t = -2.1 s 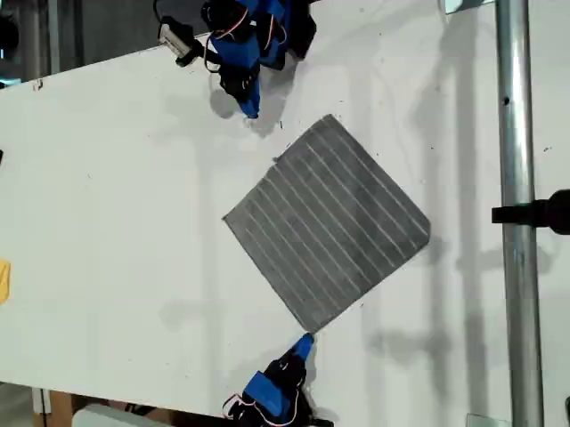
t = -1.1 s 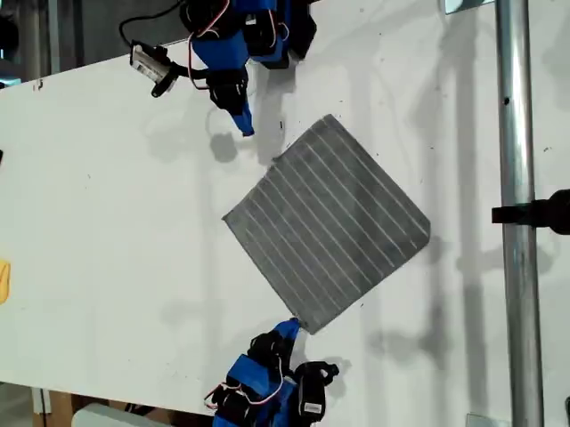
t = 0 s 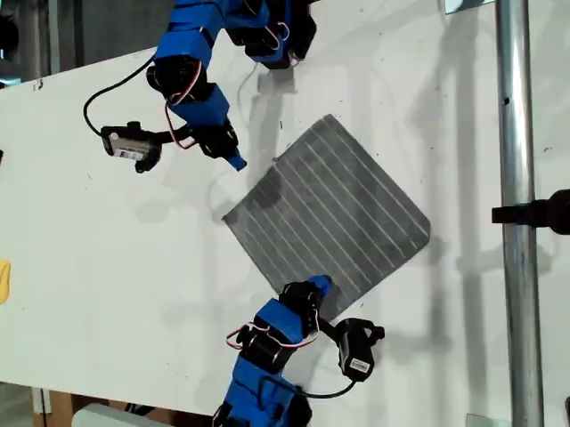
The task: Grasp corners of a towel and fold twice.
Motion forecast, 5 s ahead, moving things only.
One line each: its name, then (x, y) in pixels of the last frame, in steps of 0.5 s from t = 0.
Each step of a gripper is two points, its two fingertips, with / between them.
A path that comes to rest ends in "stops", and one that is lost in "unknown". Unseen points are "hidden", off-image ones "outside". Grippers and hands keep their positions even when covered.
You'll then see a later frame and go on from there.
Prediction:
gray striped towel: (326, 224) (326, 224) (327, 223) (329, 219) (330, 218) (342, 227) (343, 242) (338, 257) (335, 264) stops
robot's left gripper: (328, 279)/(328, 279) (342, 274)/(342, 274) (359, 262)/(359, 262) (371, 252)/(371, 252) (372, 259)/(372, 259) (356, 290)/(356, 290) (333, 308)/(333, 308) (320, 317)/(320, 317) (287, 324)/(287, 324) (292, 349)/(292, 349) (300, 355)/(300, 355)
robot's right gripper: (237, 167)/(237, 166) (252, 176)/(251, 176) (262, 189)/(262, 189) (272, 190)/(272, 190) (279, 187)/(279, 187) (310, 171)/(310, 171) (329, 168)/(329, 168) (295, 160)/(295, 160) (251, 156)/(251, 155) (278, 161)/(277, 161) (343, 187)/(336, 179)

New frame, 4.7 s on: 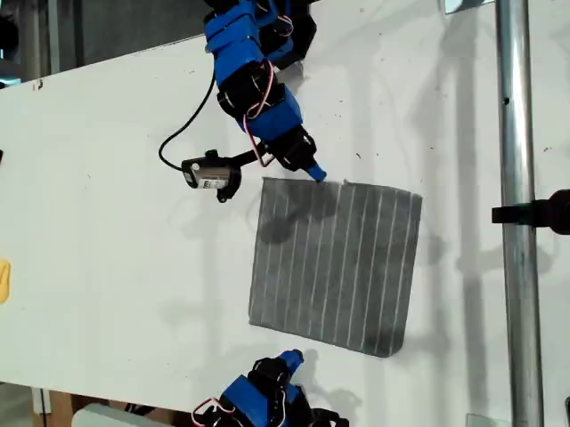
gray striped towel: (335, 264) (335, 264) (335, 264) (336, 265) (336, 264) (334, 257) (333, 251) (336, 248) (337, 244) stops
robot's left gripper: (299, 354)/(299, 354) (301, 353)/(301, 353) (303, 351)/(303, 351) (304, 350)/(304, 350) (305, 350)/(305, 350) stops
robot's right gripper: (314, 176)/(312, 173) (361, 193)/(349, 181) (383, 203)/(371, 192) (396, 201)/(383, 189) (384, 182)/(372, 167) (377, 177)/(368, 166) (366, 190)/(366, 190) (367, 180)/(360, 171) (376, 173)/(368, 160) (376, 171)/(372, 166) (353, 159)/(336, 139)

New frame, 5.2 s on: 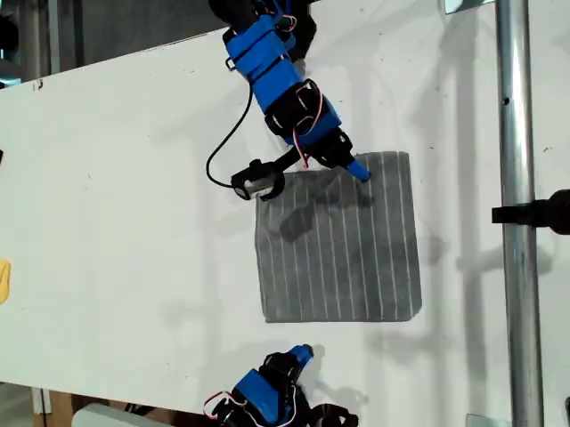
gray striped towel: (338, 242) (338, 242) (337, 242) (336, 243) (336, 243) (336, 243) (336, 243) (339, 245) (333, 248) (328, 250) (323, 252)
robot's left gripper: (309, 350)/(309, 349) (311, 351)/(311, 351) (311, 350)/(311, 350) (313, 348)/(313, 348) (346, 325)/(346, 325) (373, 321)/(396, 305) (389, 308)/(408, 289) (408, 307)/(422, 293) (407, 307)/(408, 306) (400, 310)/(401, 310) (349, 312)/(349, 311)
robot's right gripper: (342, 156)/(324, 135) (378, 149)/(356, 133) (380, 161)/(361, 146) (383, 167)/(383, 166) (384, 170)/(384, 170) (384, 172)/(384, 172) (384, 173)/(384, 173) (384, 173)/(384, 173) (385, 174)/(384, 174) (387, 174)/(386, 174) (331, 193)/(331, 193)

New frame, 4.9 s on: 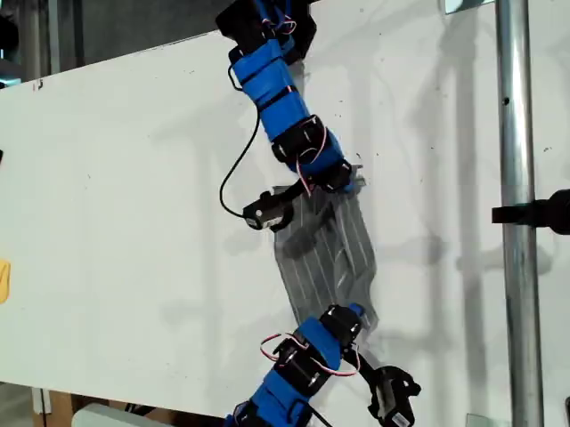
gray striped towel: (325, 252) (307, 257) (288, 262) (290, 259) (315, 248) (257, 257) (202, 259) (188, 251) (182, 241) (180, 232) (254, 235)
robot's left gripper: (362, 310)/(362, 310) (278, 319)/(278, 318) (284, 323)/(284, 323) (337, 315)/(338, 315) (336, 329)/(336, 329) (227, 332)/(227, 331) (202, 327)/(202, 327) (290, 309)/(290, 308) (244, 312)/(244, 311) (184, 318)/(184, 318) (310, 302)/(310, 302)
robot's right gripper: (345, 188)/(345, 188) (242, 203)/(242, 202) (250, 204)/(249, 203) (290, 190)/(290, 190) (301, 173)/(300, 173) (199, 198)/(199, 198) (148, 189)/(148, 188) (238, 181)/(238, 180) (208, 181)/(207, 180) (148, 158)/(148, 157) (274, 173)/(274, 172)

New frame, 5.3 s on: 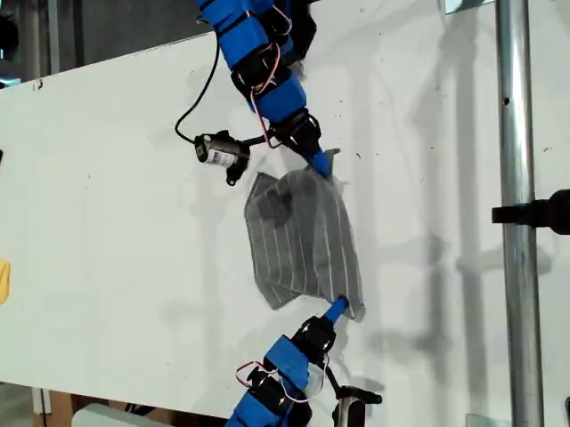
gray striped towel: (304, 237) (315, 235) (279, 230) (278, 232) (278, 234) (273, 235) (274, 235) (274, 235) (266, 218) (259, 201) (267, 185)
robot's left gripper: (345, 301)/(345, 300) (344, 302)/(344, 302) (268, 299)/(268, 298) (304, 297)/(305, 297) (308, 292)/(308, 291) (291, 306)/(291, 290) (292, 334)/(289, 324) (305, 331)/(305, 331) (309, 336)/(309, 336) stops
robot's right gripper: (322, 175)/(321, 175) (339, 170)/(339, 169) (249, 168)/(249, 168) (286, 165)/(286, 165) (287, 171)/(287, 171) (280, 166)/(277, 154) (269, 115)/(272, 95) (275, 157)/(279, 126) (271, 182)/(272, 159) (257, 145)/(257, 144) (264, 165)/(264, 164)

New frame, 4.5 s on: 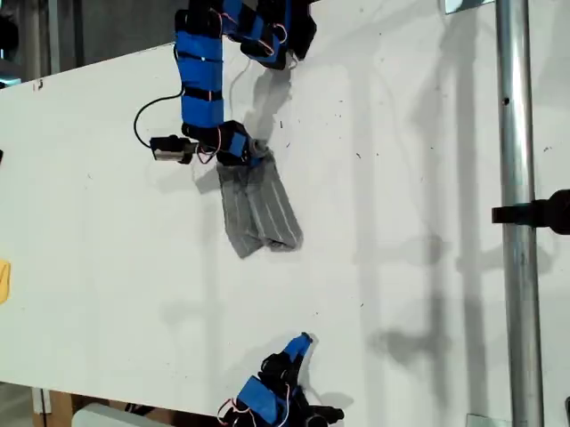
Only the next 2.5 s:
gray striped towel: (258, 202) (266, 186) (269, 189) (268, 197) stops
robot's left gripper: (307, 338)/(307, 338) (308, 336)/(308, 336) (306, 334)/(306, 334) (304, 330)/(304, 330) (298, 332)/(298, 331) (285, 328)/(284, 326)
robot's right gripper: (256, 151)/(256, 149) (261, 160)/(261, 159) (280, 186)/(275, 168) (209, 184)/(210, 160) (229, 129)/(229, 129) (257, 115)/(258, 113)

